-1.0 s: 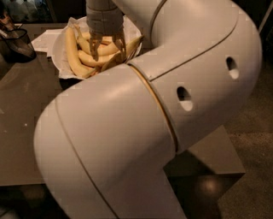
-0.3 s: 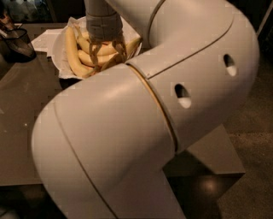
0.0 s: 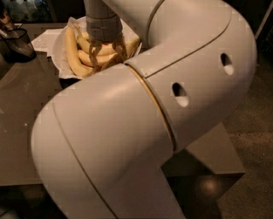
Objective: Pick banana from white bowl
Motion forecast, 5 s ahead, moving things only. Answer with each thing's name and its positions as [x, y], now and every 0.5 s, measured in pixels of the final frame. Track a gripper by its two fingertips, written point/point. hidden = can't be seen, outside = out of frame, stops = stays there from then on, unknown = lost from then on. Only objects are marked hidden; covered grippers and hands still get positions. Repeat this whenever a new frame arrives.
yellow banana: [122, 56] [121, 56] [120, 56] [120, 56] [120, 56] [119, 52] [117, 48] [115, 45] [112, 41] [110, 37] [107, 35]
robot gripper: [96, 68]/[125, 64] [96, 70]/[125, 65] [96, 71]/[124, 65] [100, 70]/[123, 64] [105, 67]/[123, 64] [102, 64]/[122, 62] [98, 60]/[120, 60] [96, 58]/[119, 59] [94, 55]/[118, 55] [93, 52]/[116, 51] [92, 51]/[115, 49]

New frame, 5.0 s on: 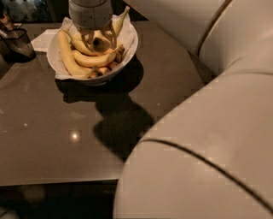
yellow banana: [107, 35] [105, 30] [99, 25] [94, 23] [92, 32] [90, 47] [85, 49] [81, 46] [76, 42] [71, 42] [67, 49]
robot gripper: [92, 51]/[115, 49] [90, 47]/[113, 44] [88, 40]/[109, 36] [86, 37]/[106, 33] [84, 45]/[102, 42] [82, 61]/[101, 54] [77, 63]/[97, 56] [72, 60]/[92, 52] [66, 57]/[88, 49] [61, 57]/[84, 48] [56, 64]/[80, 54]

